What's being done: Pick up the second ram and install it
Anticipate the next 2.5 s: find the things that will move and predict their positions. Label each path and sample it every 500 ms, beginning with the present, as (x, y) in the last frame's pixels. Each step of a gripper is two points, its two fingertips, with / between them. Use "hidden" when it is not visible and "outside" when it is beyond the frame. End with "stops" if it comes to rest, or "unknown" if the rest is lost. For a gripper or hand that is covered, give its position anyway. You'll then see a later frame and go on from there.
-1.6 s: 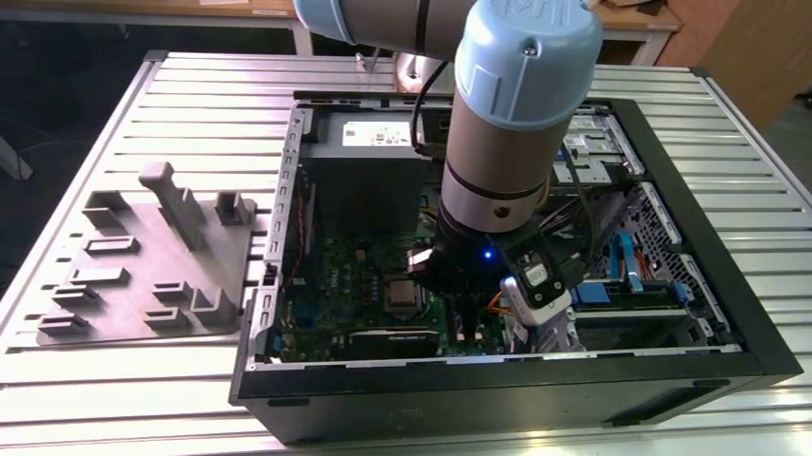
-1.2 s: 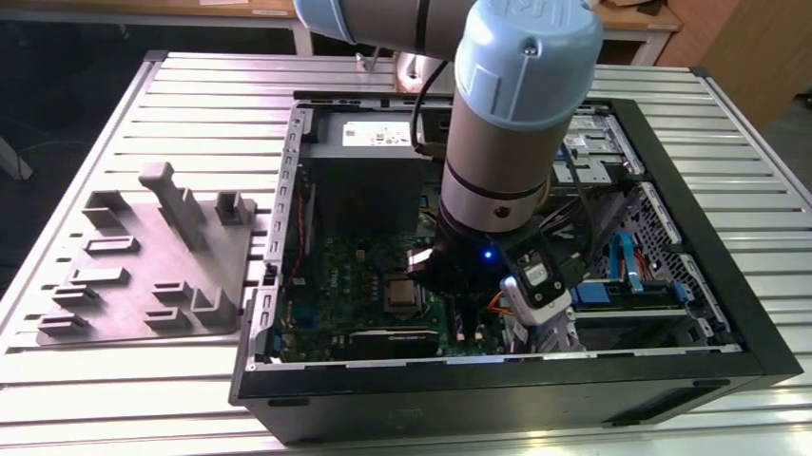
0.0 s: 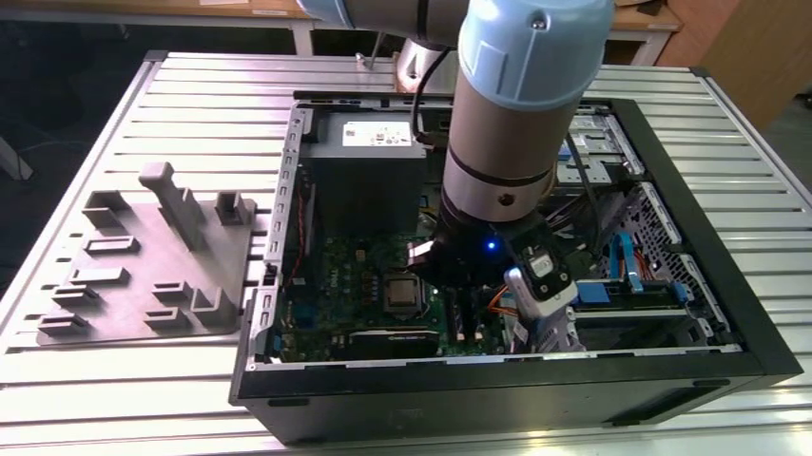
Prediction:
gripper: (462, 301)/(462, 301) (461, 292)/(461, 292) (459, 281)/(459, 281) (459, 277)/(459, 277) stops

